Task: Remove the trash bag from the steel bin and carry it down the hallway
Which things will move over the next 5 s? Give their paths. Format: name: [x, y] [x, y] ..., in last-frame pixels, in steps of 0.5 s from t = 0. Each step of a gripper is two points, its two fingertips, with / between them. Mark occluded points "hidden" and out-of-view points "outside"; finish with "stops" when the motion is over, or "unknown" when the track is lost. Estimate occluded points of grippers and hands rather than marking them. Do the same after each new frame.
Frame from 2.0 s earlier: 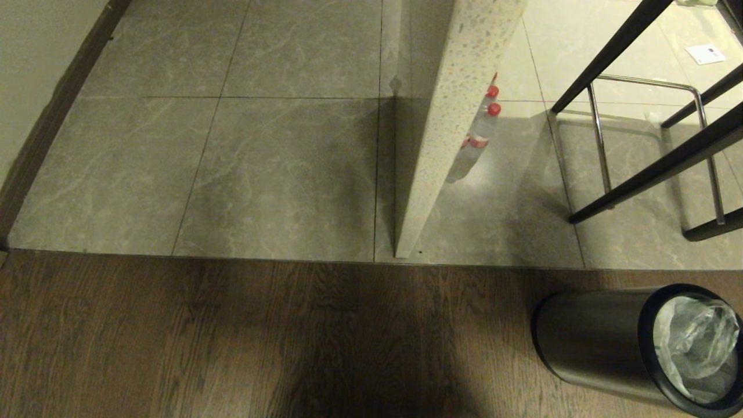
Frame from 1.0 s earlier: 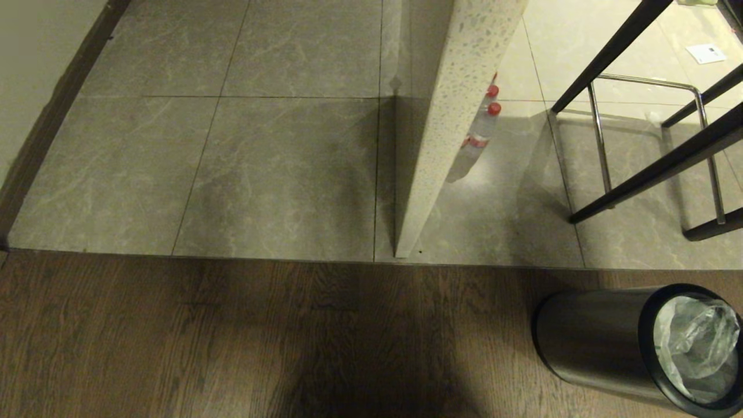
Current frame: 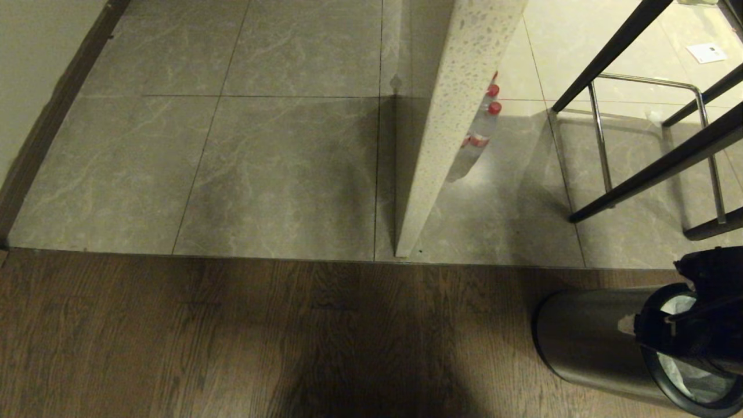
steel bin outer sleeve with black rim: [640, 347] [640, 347] [640, 347] [640, 347] [640, 347] [640, 347] [639, 349] [638, 355] [641, 358] [657, 346] [675, 331]
steel inner bin with black base: [627, 343] [627, 343] [627, 343] [627, 343] [627, 343] [627, 343] [626, 344] [623, 349] [618, 351] [612, 341] [603, 331]
white plastic trash bag: [685, 347] [685, 347] [685, 347] [685, 347] [685, 347] [685, 347] [684, 349] [681, 357] [678, 361] [679, 356] hidden
robot's right gripper: [624, 333]/[685, 355] [597, 314]/[657, 339] [592, 302]/[652, 326] [598, 298]/[662, 321] [595, 318]/[659, 345] [587, 323]/[649, 349] [587, 326]/[631, 345] [606, 333]/[619, 338] [615, 323]/[629, 329] [637, 311]/[652, 317] [689, 296]/[707, 299]

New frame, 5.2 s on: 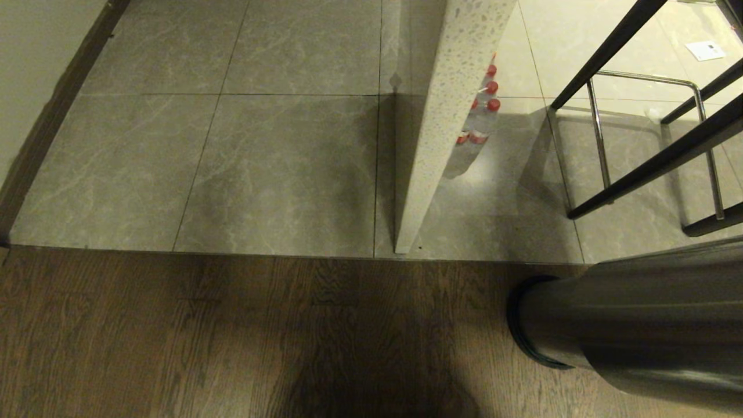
steel bin outer sleeve with black rim: [683, 325] [690, 295] [677, 265] [652, 258] [621, 230] [586, 218] [550, 206] [511, 207] [487, 209] stops
robot's right gripper: outside outside outside outside [689, 177]/[698, 179] [593, 183]/[604, 185] [533, 178]/[544, 179] [478, 190]/[499, 187] [485, 198]/[525, 192] [580, 247]/[599, 244] [706, 377]/[708, 377]

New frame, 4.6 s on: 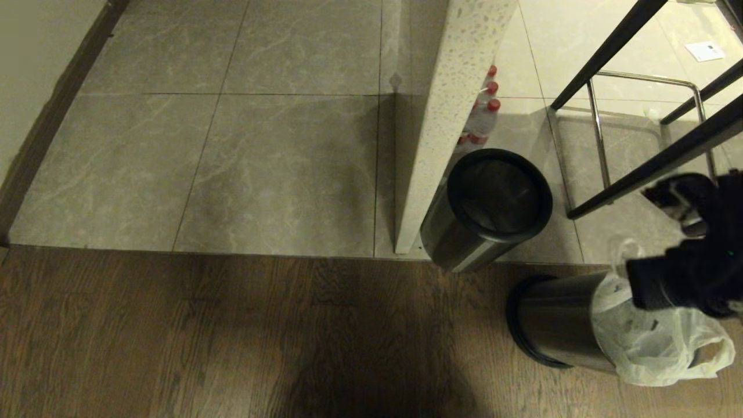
robot's right gripper: [619, 278]/[621, 278] [722, 401]/[725, 401] outside outside [688, 399]/outside [659, 348]/[728, 392] [656, 347]/[725, 396] [647, 337]/[713, 385] [640, 325]/[702, 372] [620, 299]/[675, 338] [618, 304]/[674, 341]

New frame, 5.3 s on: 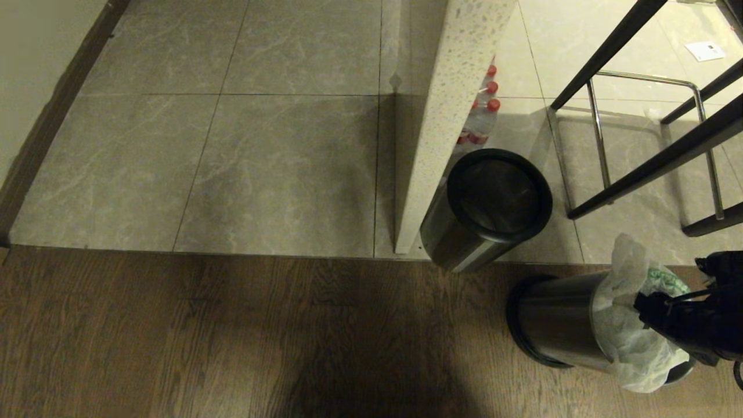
robot's right gripper: [616, 309]/[673, 345] [618, 318]/[678, 352] [618, 319]/[679, 353] [618, 319]/[678, 353] [617, 321]/[677, 355] [617, 322]/[677, 357] [617, 323]/[677, 357] [617, 323]/[677, 357] [623, 325]/[670, 353] [646, 340]/[647, 341] [652, 333]/[654, 334]

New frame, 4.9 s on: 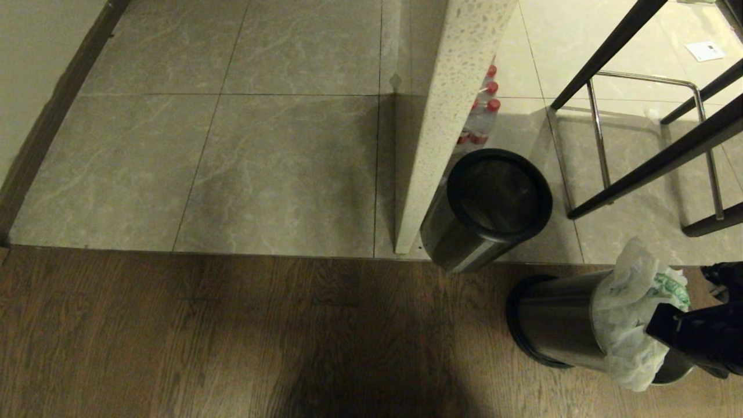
steel bin outer sleeve with black rim: [486, 209] [486, 209] [486, 209] [486, 209] [486, 209] [486, 209] [486, 209] [486, 209] [480, 220] [473, 236] [466, 252]
steel inner bin with black base: [599, 326] [599, 326] [599, 326] [599, 326] [599, 326] [599, 326] [599, 326] [599, 326] [588, 330] [575, 336] [565, 346]
white plastic trash bag: [637, 316] [649, 311] [662, 318] [670, 326] [670, 330] [668, 331] [668, 331] [668, 331] [655, 334] [651, 336] [647, 342]
robot's right gripper: [649, 336]/[650, 337] [687, 323]/[688, 323] [716, 355]/[718, 355] outside outside outside stops

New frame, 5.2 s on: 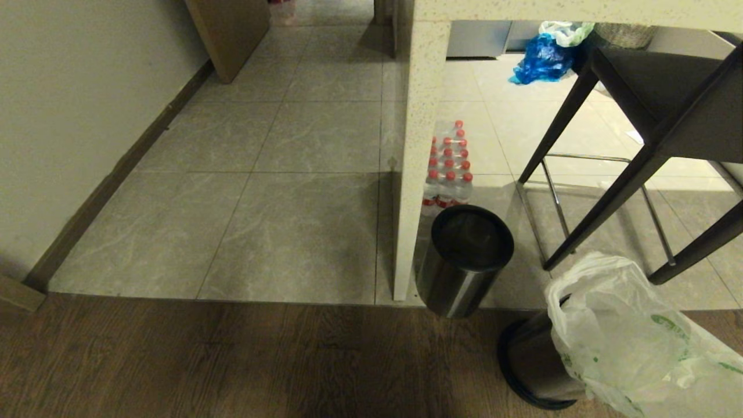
steel bin outer sleeve with black rim: [464, 259] [461, 276] [457, 295] [456, 303] [463, 303] [492, 302] [525, 302] [554, 301] [570, 301] [583, 320] [595, 339]
steel inner bin with black base: [562, 351] [558, 362] [554, 373] [553, 378] [561, 377] [598, 377] [641, 376] [675, 375] [695, 373] [710, 385] [725, 398]
white plastic trash bag: [643, 347] [658, 353] [652, 377] [638, 397] [658, 388] [658, 395] [644, 389] [660, 394] [632, 392] [635, 390] [638, 388]

